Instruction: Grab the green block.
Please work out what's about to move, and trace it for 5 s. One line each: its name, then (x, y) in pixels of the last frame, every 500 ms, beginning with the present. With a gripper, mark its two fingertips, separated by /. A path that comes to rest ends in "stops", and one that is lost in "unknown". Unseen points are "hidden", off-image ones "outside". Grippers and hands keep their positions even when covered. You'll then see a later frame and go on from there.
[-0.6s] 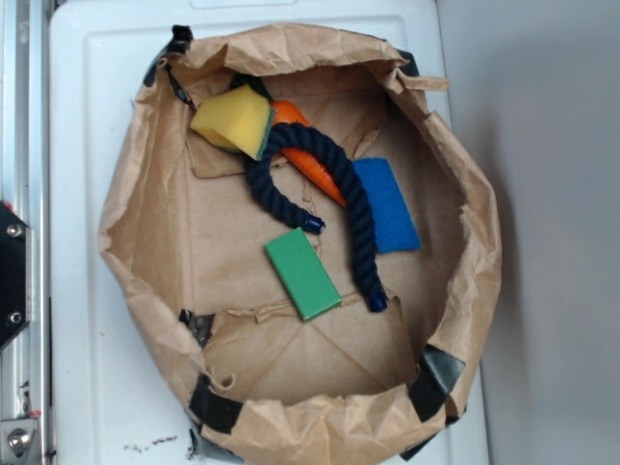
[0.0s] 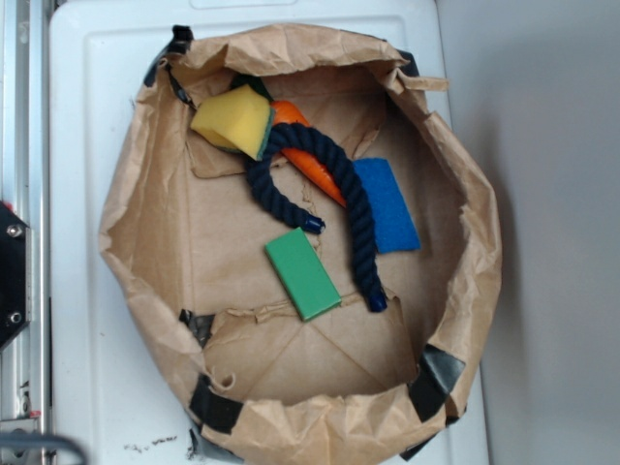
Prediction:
black robot gripper: outside outside (218, 208)/(295, 165) (225, 210)/(303, 167) (237, 213)/(315, 171) (234, 229)/(308, 187) (230, 245)/(301, 203) (229, 260)/(297, 217) (235, 269)/(302, 227) (243, 273)/(310, 231) (268, 286)/(336, 245)

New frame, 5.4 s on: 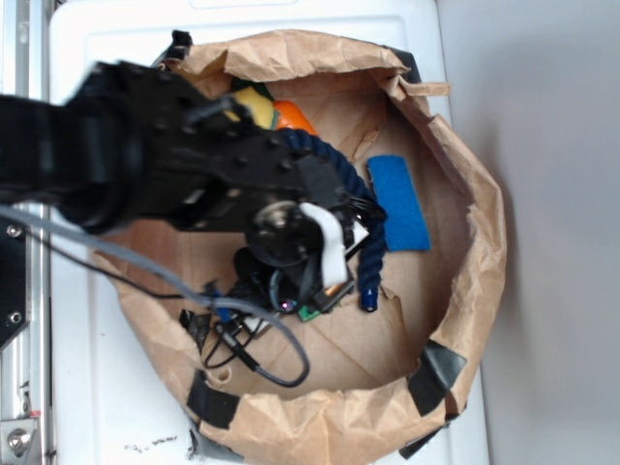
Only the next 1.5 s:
black robot gripper: (268, 286)/(339, 247) (283, 279)/(324, 258) (290, 279)/(333, 257) (297, 279)/(341, 256)

